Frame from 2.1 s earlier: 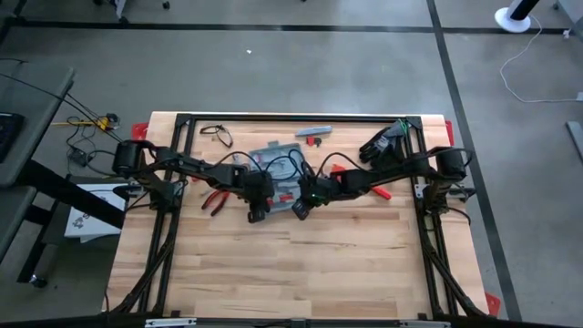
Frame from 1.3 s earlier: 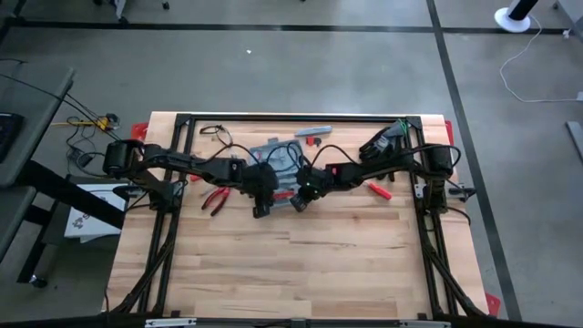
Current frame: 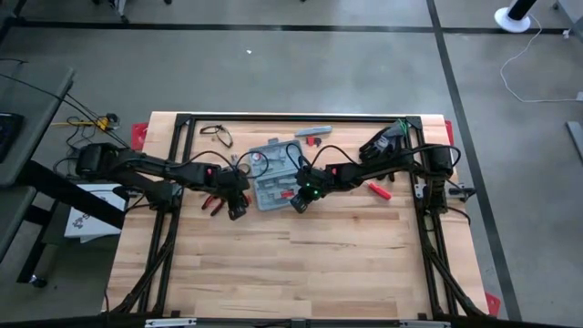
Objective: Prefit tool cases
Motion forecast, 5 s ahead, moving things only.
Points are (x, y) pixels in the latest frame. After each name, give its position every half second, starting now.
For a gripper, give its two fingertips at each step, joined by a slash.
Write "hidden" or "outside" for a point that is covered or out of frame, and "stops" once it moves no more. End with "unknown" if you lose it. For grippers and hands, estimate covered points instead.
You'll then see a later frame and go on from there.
grey plastic tool case: (277, 176) (278, 177) (279, 177) (281, 177) (281, 176) (284, 175) (287, 173) stops
robot's left gripper: (242, 195)/(245, 203) (250, 193)/(252, 201) (281, 192)/(282, 200) (287, 192)/(287, 199) (286, 191)/(286, 198) (286, 185)/(286, 193) (288, 189)/(287, 196) (286, 196)/(285, 200) (286, 194)/(286, 194) (288, 192)/(288, 193) (289, 188)/(287, 198)
robot's right gripper: (298, 198)/(298, 198) (298, 197)/(298, 197) (303, 194)/(303, 194) (303, 194)/(303, 194) (301, 195)/(301, 195) (305, 203)/(305, 203) (304, 204)/(304, 204) (303, 203)/(303, 203) (309, 202)/(309, 202) stops

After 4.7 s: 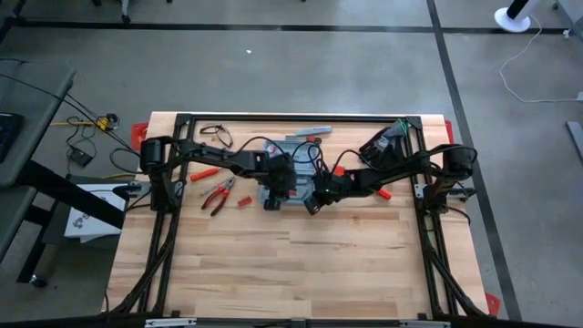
grey plastic tool case: (289, 171) (289, 171) (290, 171) (296, 170) (301, 172) (303, 177) (304, 179) (304, 180) (305, 180) (308, 179) (297, 175)
red bit holder: (290, 192) hidden hidden hidden hidden (296, 198) (297, 198) (299, 199) (301, 200) (305, 200) (305, 194)
robot's left gripper: (288, 191)/(287, 194) (289, 187)/(286, 199) (287, 193)/(285, 200) (290, 187)/(289, 189) (292, 189)/(292, 192) (287, 185)/(286, 196) (275, 188)/(275, 197) (284, 193)/(284, 202) (288, 195)/(289, 204) stops
robot's right gripper: (308, 200)/(308, 200) (308, 200)/(308, 200) (308, 200)/(308, 200) (308, 198)/(308, 198) (308, 203)/(308, 203) (307, 210)/(307, 210) (301, 201)/(301, 201) (300, 200)/(302, 194) (299, 204)/(302, 197) (304, 205)/(307, 198) (302, 196)/(305, 189)

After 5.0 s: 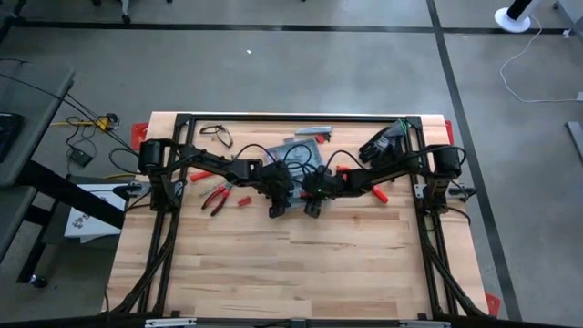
robot's left gripper: (290, 198)/(290, 207) (290, 192)/(291, 202) (302, 185)/(301, 195) (302, 189)/(299, 199) (302, 191)/(299, 200) (299, 193)/(298, 197) (303, 189)/(303, 193) (305, 188)/(305, 192) (313, 178)/(313, 178) (302, 175)/(302, 175) (297, 178)/(300, 183)
robot's right gripper: (302, 196)/(305, 189) (297, 196)/(300, 191) (314, 195)/(318, 190) (316, 199)/(320, 195) stops

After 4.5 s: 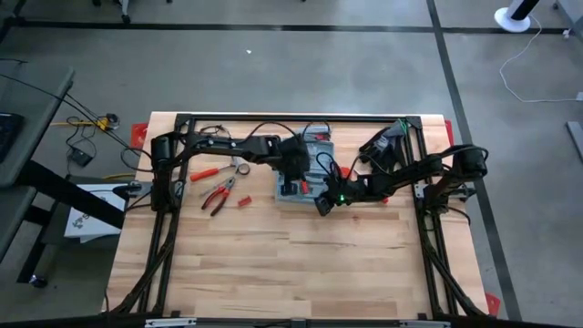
grey plastic tool case: (305, 169) (306, 169) (308, 168) (309, 168) (308, 168) (308, 168) (308, 168) (310, 168) (313, 168) (317, 171) (315, 174)
red tape measure: (344, 175) (344, 175) (344, 175) (344, 175) (344, 175) (344, 175) (344, 175) (345, 175) (349, 177) (353, 180) (362, 190)
robot's left gripper: (302, 175)/(302, 175) (297, 178)/(300, 183) (302, 177)/(306, 183) (310, 181)/(313, 185) (310, 185)/(310, 185) (312, 180)/(312, 180) (308, 175)/(309, 178) (306, 181)/(312, 187) (306, 176)/(313, 184) (308, 189)/(309, 190) (308, 186)/(308, 186)
robot's right gripper: (315, 200)/(320, 196) (315, 198)/(320, 195) (315, 198)/(320, 194) (315, 198)/(320, 194) (316, 198)/(321, 194) (316, 197)/(321, 194) (316, 197)/(321, 194) (316, 197)/(321, 194) (313, 195)/(319, 192) (312, 193)/(317, 191) (329, 183)/(335, 180)

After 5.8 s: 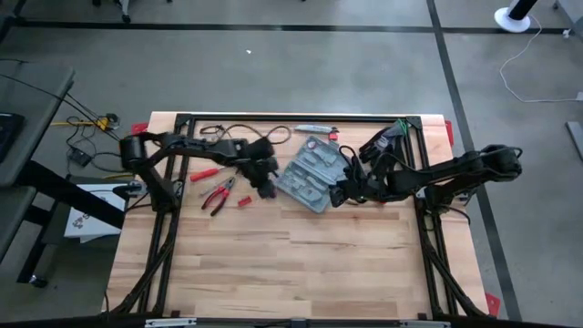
robot's left gripper: (274, 195)/(274, 196) (267, 206)/(268, 208) (266, 200)/(270, 203) (269, 183)/(271, 185) (242, 147)/(240, 148) (207, 150)/(206, 149) (196, 150)/(196, 149) (195, 147)/(195, 146) (195, 148)/(195, 146) (195, 147)/(195, 146) (193, 141)/(193, 141)
robot's right gripper: (330, 186)/(336, 183) (330, 184)/(336, 181) (330, 183)/(336, 180) (323, 183)/(328, 180) (351, 156)/(349, 154) (390, 156)/(388, 155) (377, 166)/(373, 167) (377, 162)/(373, 164) (378, 160)/(374, 162) (379, 160)/(374, 162) (378, 147)/(375, 147)

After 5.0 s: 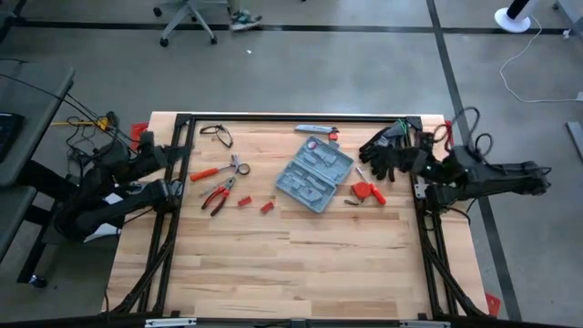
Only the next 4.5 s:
grey plastic tool case: (314, 174) (314, 174) (314, 175) (313, 175) (312, 176) (305, 190) stops
robot's left gripper: (193, 141)/(193, 141) (250, 156)/(252, 155) (273, 163)/(276, 162) (291, 170)/(293, 178) (280, 188)/(280, 189) (282, 220)/(282, 220) (277, 197)/(277, 197) (250, 191)/(251, 194) (240, 192)/(245, 202) (241, 195)/(247, 204)
robot's right gripper: (378, 147)/(375, 147) (330, 174)/(335, 171) (311, 186)/(317, 183) (309, 199)/(315, 197) (318, 203)/(324, 200) (322, 214)/(327, 210) (325, 204)/(330, 200) (339, 204)/(344, 199) stops

